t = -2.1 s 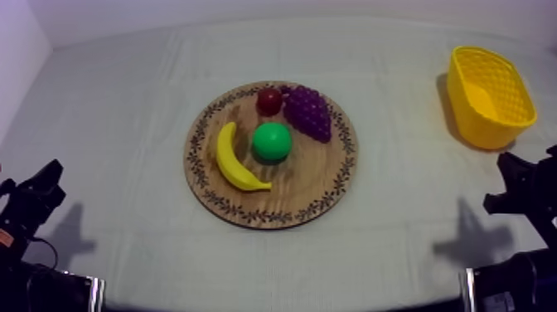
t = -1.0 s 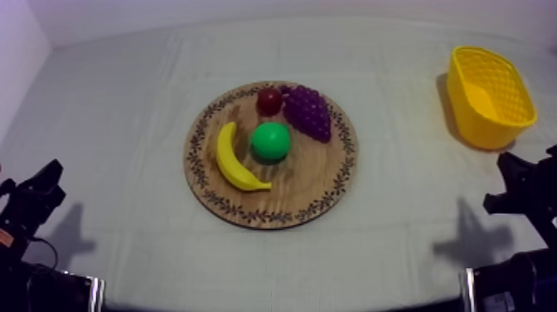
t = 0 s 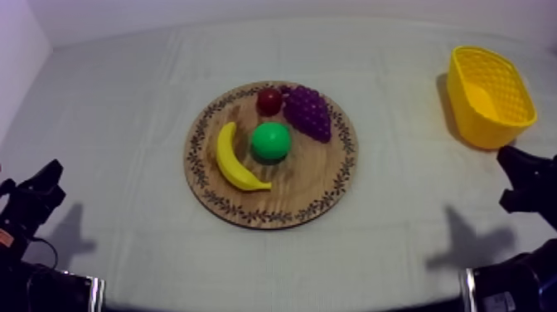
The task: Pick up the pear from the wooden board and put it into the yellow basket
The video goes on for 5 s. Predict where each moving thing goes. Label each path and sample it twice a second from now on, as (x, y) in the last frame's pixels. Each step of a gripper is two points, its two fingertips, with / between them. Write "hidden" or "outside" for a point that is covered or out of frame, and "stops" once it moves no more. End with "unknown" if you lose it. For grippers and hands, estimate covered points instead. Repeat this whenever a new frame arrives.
robot's right gripper: (498, 148)/(499, 148) (477, 95)/(485, 86) outside (332, 103)/(359, 81) (314, 127)/(349, 93) (296, 133)/(333, 97) (261, 142)/(302, 110) (250, 139)/(292, 111) (248, 150)/(290, 123) (252, 154)/(292, 130) (252, 153)/(286, 131)

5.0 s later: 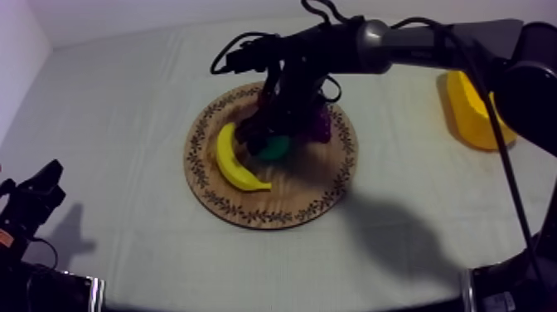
green round toy pear: (270, 142) (272, 140) (282, 115) (364, 40) (432, 29) (468, 65) (493, 98) (488, 112) (486, 109) (486, 107) (492, 110)
robot's right gripper: (252, 153)/(286, 131) (255, 152)/(285, 133) (263, 131)/(293, 113) (330, 37)/(364, 29) (450, 24)/(483, 30) (471, 73)/(501, 81) (469, 89)/(499, 96) (473, 85)/(506, 94) (509, 87)/(512, 88) (514, 139)/(515, 139) (515, 155)/(516, 155)

